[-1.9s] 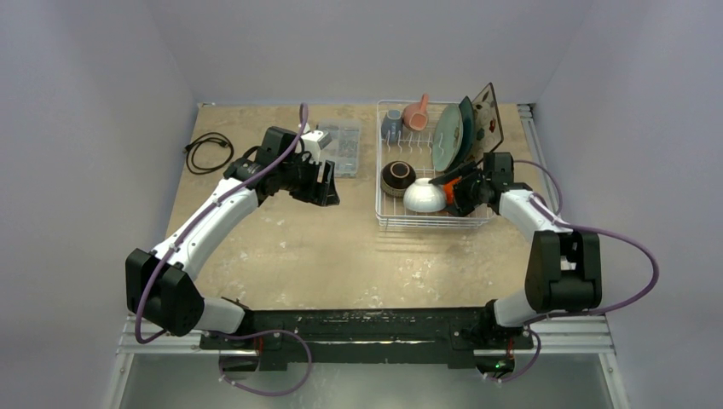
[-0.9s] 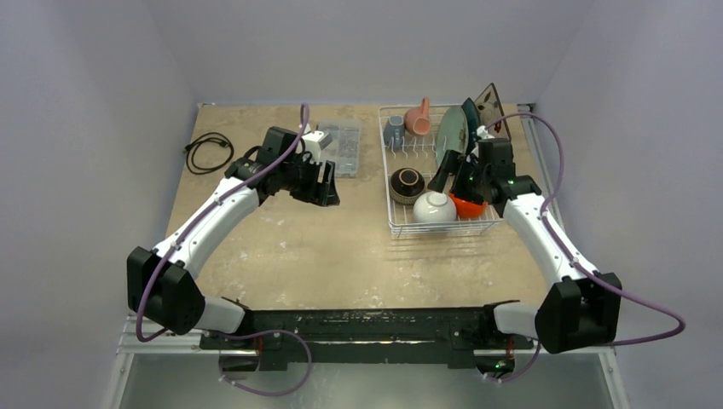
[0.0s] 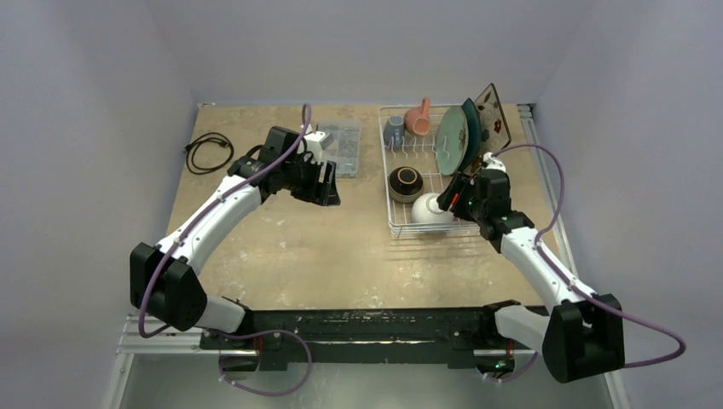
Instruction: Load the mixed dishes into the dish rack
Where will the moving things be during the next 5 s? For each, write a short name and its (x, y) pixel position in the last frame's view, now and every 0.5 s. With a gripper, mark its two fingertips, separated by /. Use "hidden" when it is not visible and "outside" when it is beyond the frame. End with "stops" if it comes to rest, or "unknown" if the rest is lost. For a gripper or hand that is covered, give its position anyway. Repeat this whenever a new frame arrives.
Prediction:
right gripper: (439, 203)/(455, 215) (419, 204)/(437, 212) (442, 200)/(457, 210) (445, 193)/(461, 203) (442, 190)/(459, 199) (418, 203)/(434, 207) (412, 199)/(428, 202) (412, 189)/(428, 192) (411, 180)/(427, 182) (411, 170)/(427, 173) (411, 160)/(427, 163)

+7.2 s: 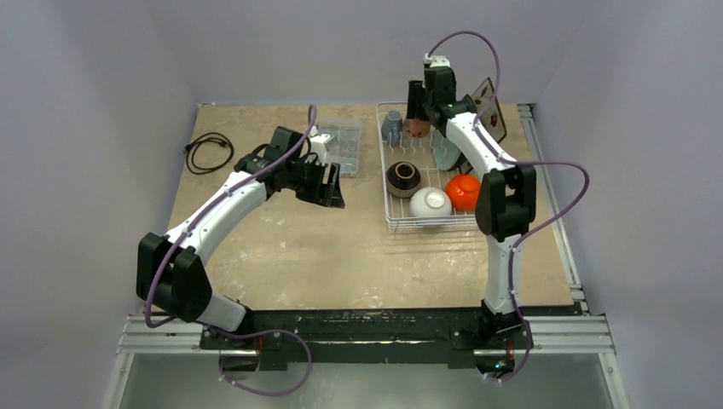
pink mug: (417, 123) (415, 124) (412, 124) (411, 125) (411, 127) (410, 133) (408, 145) (420, 156) (432, 166) stops
left gripper: (343, 206)/(339, 166) (344, 206)/(339, 166) (344, 207)/(339, 166) (347, 205)/(339, 165) (350, 202)/(340, 162) (364, 186)/(354, 152) (390, 155)/(386, 133) (386, 149)/(376, 121) (364, 151)/(342, 111) (355, 161)/(337, 123) (345, 171)/(333, 134)
right gripper: (409, 118)/(426, 121) (405, 119)/(420, 126) (401, 120)/(414, 130) (401, 121)/(412, 132) (402, 120)/(414, 132) (406, 122)/(419, 133) (416, 126)/(428, 134) (412, 128)/(427, 134) (402, 131)/(420, 134) (396, 135)/(414, 145) (389, 139)/(408, 155)

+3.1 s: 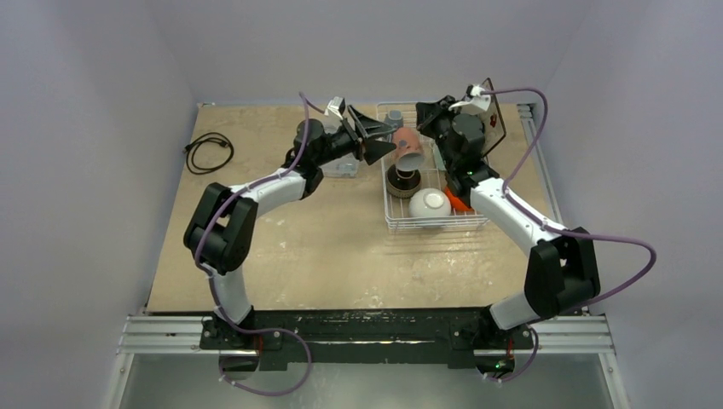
pink mug: (408, 148) (423, 159) (432, 166) (432, 168) (432, 169) (432, 170) (433, 172) (434, 171) (429, 159) (424, 141) (423, 118)
left gripper: (396, 147)/(394, 128) (380, 149)/(367, 119) (362, 153)/(341, 114) (352, 163)/(336, 125) (343, 173)/(332, 136) (340, 178)/(332, 142) (343, 180)/(335, 143) stops
right gripper: (418, 128)/(430, 134) (409, 129)/(425, 134) (400, 132)/(418, 137) (394, 136)/(413, 147) (388, 140)/(407, 158) (387, 143)/(406, 165) (389, 146)/(409, 168) (392, 144)/(413, 165) (401, 147)/(421, 158) (410, 142)/(428, 147) (412, 117)/(427, 130)

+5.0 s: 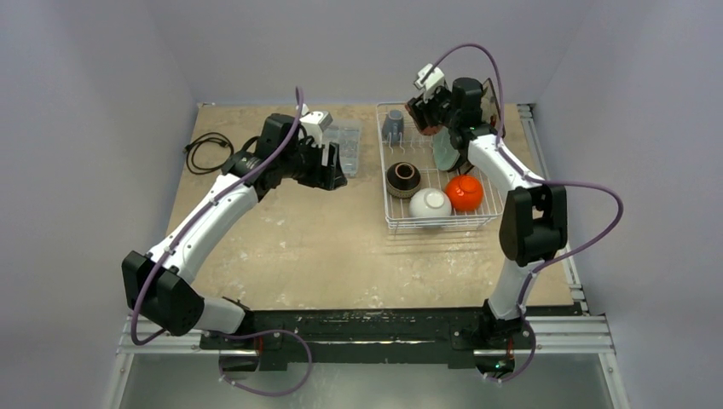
pink mug: (424, 118) (420, 129) (411, 151) (406, 170) (403, 186) (402, 193) stops
right gripper: (412, 116)/(427, 130) (415, 124)/(429, 134) (408, 139)/(426, 158) (402, 160)/(419, 179) (401, 175)/(414, 193) (398, 185)/(411, 199) (394, 193)/(409, 200) (390, 200)/(407, 200) (387, 204)/(405, 202) stops

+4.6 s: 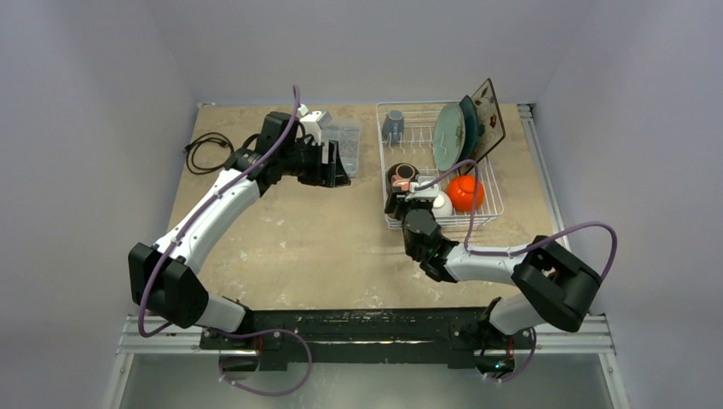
pink mug: (402, 197) (402, 197) (401, 194) (399, 181) (403, 170) (404, 168) (402, 170) (401, 168) (400, 166) hidden hidden
left gripper: (350, 182)/(338, 141) (350, 182)/(338, 141) (351, 183)/(338, 141) (354, 183)/(339, 142) (365, 175)/(352, 148) (373, 170)/(363, 153) (375, 170)/(369, 154) (379, 169)/(373, 153) (382, 169)/(378, 153) (395, 154)/(389, 140) (411, 134)/(402, 122)
right gripper: (387, 210)/(404, 207) (389, 206)/(406, 205) (391, 197)/(407, 201) (393, 178)/(407, 191) (396, 162)/(415, 178) (396, 157)/(421, 172) (397, 156)/(421, 171) (401, 149)/(422, 165) (406, 142)/(423, 159) (437, 154)/(454, 170) (477, 172)/(496, 187)

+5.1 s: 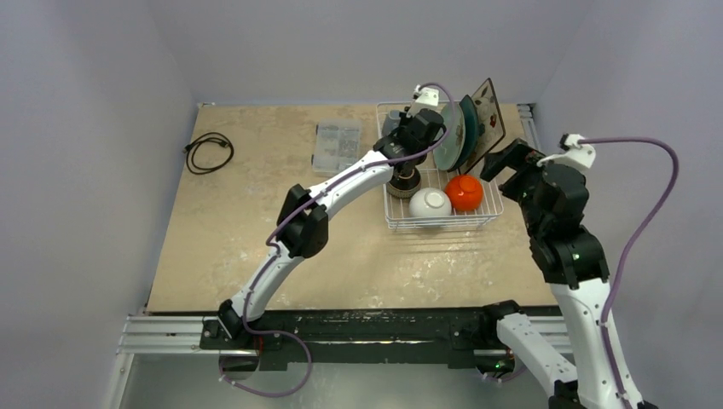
pink mug: hidden (420, 136) (406, 140) (394, 143) (395, 142) (384, 161) (377, 171) (371, 179) (371, 177) (373, 172) (368, 163)
left gripper: (413, 131)/(404, 120) (419, 140)/(405, 127) (401, 154)/(391, 137) (383, 163)/(373, 139) (381, 160)/(362, 124) (354, 164)/(347, 138) (356, 182)/(363, 148) (357, 197)/(377, 157) (360, 195)/(375, 156) (371, 186)/(364, 153) (370, 174)/(354, 147)
right gripper: (483, 175)/(503, 190) (452, 172)/(478, 187) (427, 160)/(452, 181) (405, 149)/(428, 174) (402, 149)/(425, 172) (398, 160)/(416, 178) (392, 169)/(409, 185) (386, 175)/(403, 190) (388, 174)/(404, 188) (394, 164)/(411, 178) (388, 166)/(413, 180)

